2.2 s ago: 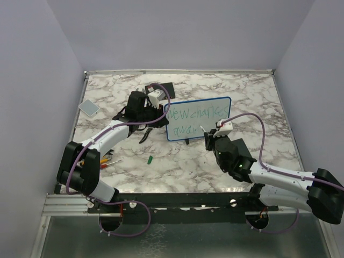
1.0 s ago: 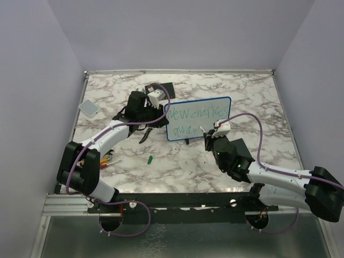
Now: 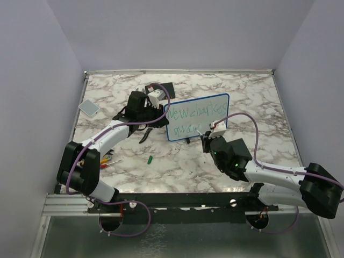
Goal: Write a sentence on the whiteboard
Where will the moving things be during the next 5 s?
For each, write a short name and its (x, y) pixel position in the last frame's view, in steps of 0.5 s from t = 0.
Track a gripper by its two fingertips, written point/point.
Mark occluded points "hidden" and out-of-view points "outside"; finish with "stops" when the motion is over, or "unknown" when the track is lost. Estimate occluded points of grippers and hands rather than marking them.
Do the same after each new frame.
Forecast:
white marker pen: (204, 138) (205, 133) (205, 134) (204, 136) (205, 139) (207, 137) (209, 134) (209, 135) (209, 137) (211, 138) (216, 137)
robot's right gripper: (203, 135)/(204, 135) (204, 131)/(205, 130) (203, 130)/(204, 129) (203, 132)/(204, 132) (203, 136)/(204, 136) (205, 135)/(206, 135) (208, 132)/(209, 132) (209, 135)/(210, 135) (208, 135)/(209, 135) (209, 135)/(211, 135) (215, 134)/(216, 134)

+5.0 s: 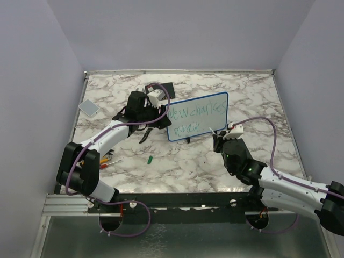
white marker pen: (216, 137) (211, 135) (209, 134) (210, 134) (210, 134) (211, 134) (212, 135) (213, 135) (214, 134) (217, 133) (218, 132)
robot's left gripper: (165, 120)/(171, 123) (159, 120)/(170, 124) (144, 139)/(157, 139) (143, 158)/(155, 155) (149, 159)/(161, 156) (161, 159)/(173, 156) (168, 160)/(180, 158) (171, 160)/(183, 158) (175, 154)/(187, 153) (174, 150)/(185, 155) (169, 155)/(178, 162)
robot's right gripper: (215, 134)/(216, 134) (211, 133)/(212, 133) (208, 133)/(209, 132) (211, 132)/(212, 132) (211, 134)/(212, 134) (211, 134)/(212, 134) (212, 134)/(214, 134) (214, 134)/(215, 134) (215, 134)/(216, 133) (217, 133)/(218, 133) (219, 132)/(220, 132)

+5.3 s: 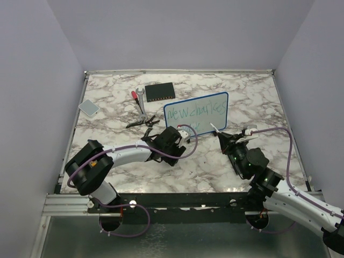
white marker pen: (219, 132) (218, 133) (209, 135) (204, 137) (199, 141) (197, 145) (195, 146) (194, 146) (194, 148) (194, 150) (193, 152)
green marker cap: hidden hidden (175, 147) (176, 148) (178, 149) (179, 151) (179, 152) (180, 153) (180, 154) (181, 156) (182, 158)
robot's left gripper: (170, 155)/(177, 162) (173, 159)/(174, 160) (174, 149)/(174, 149) (172, 146)/(172, 146) (176, 152)/(176, 152) (177, 155)/(177, 155) (177, 155)/(177, 155) (177, 156)/(177, 156) (178, 157)/(178, 157) stops
robot's right gripper: (219, 132)/(221, 132) (219, 133)/(220, 133) (210, 134)/(211, 134) (208, 129)/(209, 129) (203, 139)/(203, 139) (201, 142)/(202, 142) (201, 142)/(201, 142) (200, 143)/(200, 143) (199, 145)/(200, 144) (199, 147)/(199, 146) (198, 149)/(198, 149)

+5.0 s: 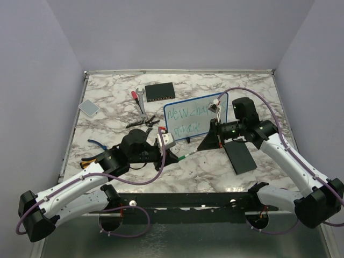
white marker pen: (193, 152) (193, 153) (192, 154) (189, 161) (188, 165) (191, 156) (193, 155) (193, 156) (193, 157) (190, 161) (188, 164)
green marker cap: (182, 158) (182, 158) (182, 160) (179, 167) (177, 171) (180, 161) (182, 159) (183, 161) (182, 163) (180, 166) (177, 170)
robot's left gripper: (178, 160)/(178, 160) (180, 159)/(180, 159) (179, 160)/(179, 160) (178, 162)/(178, 162) (184, 148)/(184, 148) (173, 146)/(181, 157) (179, 154)/(185, 166) (181, 161)/(183, 166) (182, 166)/(182, 167) (180, 168)/(181, 169) (177, 172)/(178, 172)
robot's right gripper: (198, 149)/(198, 149) (197, 149)/(197, 149) (195, 151)/(195, 151) (193, 154)/(193, 154) (190, 163)/(191, 163) (194, 153)/(194, 152) (194, 152)/(195, 152) (194, 154)/(195, 153) (194, 155)/(194, 155) (192, 158)/(192, 157) (189, 162)/(189, 162)

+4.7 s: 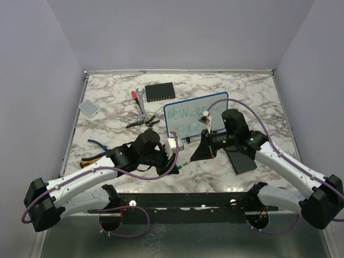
white marker pen: (189, 162) (187, 165) (184, 166) (181, 167) (177, 168) (178, 166) (190, 156) (194, 167) (191, 172) stops
green marker cap: (179, 168) (176, 171) (174, 172) (171, 173) (167, 174) (168, 173) (179, 160) (183, 170) (180, 176) stops
robot's left gripper: (179, 170)/(179, 170) (176, 173)/(177, 174) (174, 174)/(174, 175) (171, 176)/(172, 177) (168, 177)/(168, 177) (167, 178)/(167, 178) (168, 146)/(176, 156) (145, 128)/(159, 134) (128, 124)/(145, 124) (109, 121)/(128, 118) (96, 117)/(118, 113)
robot's right gripper: (190, 160)/(191, 159) (187, 163)/(188, 163) (185, 165)/(185, 164) (181, 167)/(181, 166) (176, 167)/(177, 167) (174, 166)/(174, 166) (189, 154)/(190, 154) (192, 165)/(195, 164) (193, 152)/(209, 151) (223, 126)/(242, 130) (234, 119)/(255, 122)

